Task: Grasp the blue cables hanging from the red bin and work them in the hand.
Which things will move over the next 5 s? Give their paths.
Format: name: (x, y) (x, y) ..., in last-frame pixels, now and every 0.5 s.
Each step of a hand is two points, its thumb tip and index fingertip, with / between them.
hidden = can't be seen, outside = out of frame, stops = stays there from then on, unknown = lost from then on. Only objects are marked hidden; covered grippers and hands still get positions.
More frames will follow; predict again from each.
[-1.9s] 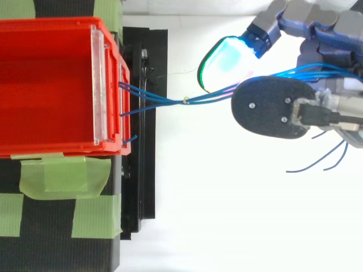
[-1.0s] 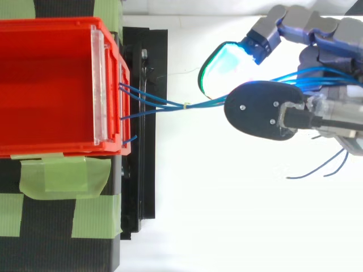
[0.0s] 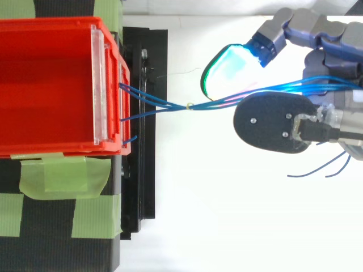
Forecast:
blue cable bundle: (234, 99) (234, 103) (234, 111) (235, 122) (235, 135) (235, 152) (235, 155) (235, 161) (235, 153) (235, 139) (235, 158)
robot hand: (237, 119)/(212, 97) (236, 122)/(213, 100) (242, 131)/(215, 107) (247, 141)/(218, 117) (243, 151)/(221, 130) (246, 168)/(224, 146) (245, 171)/(225, 149) (249, 179)/(227, 154) (250, 178)/(221, 142) (256, 175)/(213, 122) (259, 181)/(222, 151)

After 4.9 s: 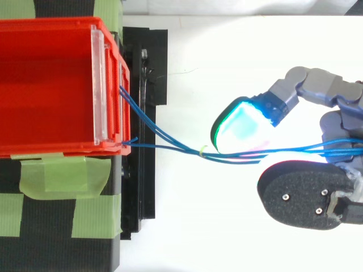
blue cable bundle: (235, 157) (235, 160) (235, 154) (235, 148) (235, 147) (235, 156) (235, 154) (235, 150) (235, 148) stops
robot hand: (260, 181)/(222, 151) (254, 177)/(223, 154) (247, 170)/(220, 147) (248, 164)/(220, 141) (251, 168)/(219, 139) (250, 172)/(221, 149) (247, 171)/(221, 148) (246, 164)/(220, 142) (246, 160)/(220, 140) stops

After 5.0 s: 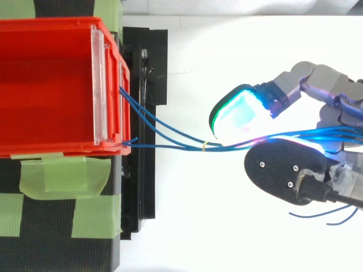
blue cable bundle: (235, 147) (235, 147) (235, 153) (235, 157) (235, 159) (235, 159) (235, 159) (235, 158) stops
robot hand: (248, 158)/(218, 138) (248, 160)/(219, 138) (248, 172)/(219, 144) (254, 177)/(219, 149) (255, 177)/(220, 151) (253, 174)/(221, 152) (250, 171)/(222, 151) (249, 170)/(222, 150) (250, 168)/(224, 148) (251, 168)/(224, 148) (253, 172)/(225, 148)

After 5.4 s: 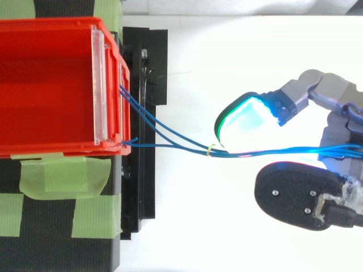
blue cable bundle: (235, 155) (235, 157) (235, 156) (235, 163) (232, 181) (228, 201) (223, 222) (222, 228) (218, 232) (205, 215) (197, 205)
clear plastic bin flap: (121, 105) (121, 105) (121, 105) (121, 105) (121, 105) (121, 105) (121, 105) (121, 105) (121, 105) (133, 107) (141, 108)
robot hand: (258, 182)/(225, 148) (254, 177)/(226, 151) (260, 184)/(227, 149) (267, 195)/(228, 155) (276, 213)/(234, 177) (286, 234)/(241, 203) (295, 254)/(248, 230) (290, 258)/(259, 246) (297, 271)/(271, 261) (293, 271)/(272, 260) (290, 271)/(272, 259)

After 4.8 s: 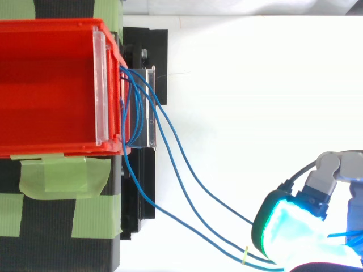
blue cable bundle: (197, 205) (197, 205) (197, 202) (197, 193) (197, 185) (197, 178) (198, 175) (198, 176) (198, 175) stops
robot hand: (290, 271)/(272, 259) (290, 271)/(272, 259) (287, 268)/(272, 255) (275, 256)/(270, 241) (263, 243)/(263, 227) (262, 235)/(265, 216) (263, 236)/(267, 216) (263, 238)/(267, 218) stops

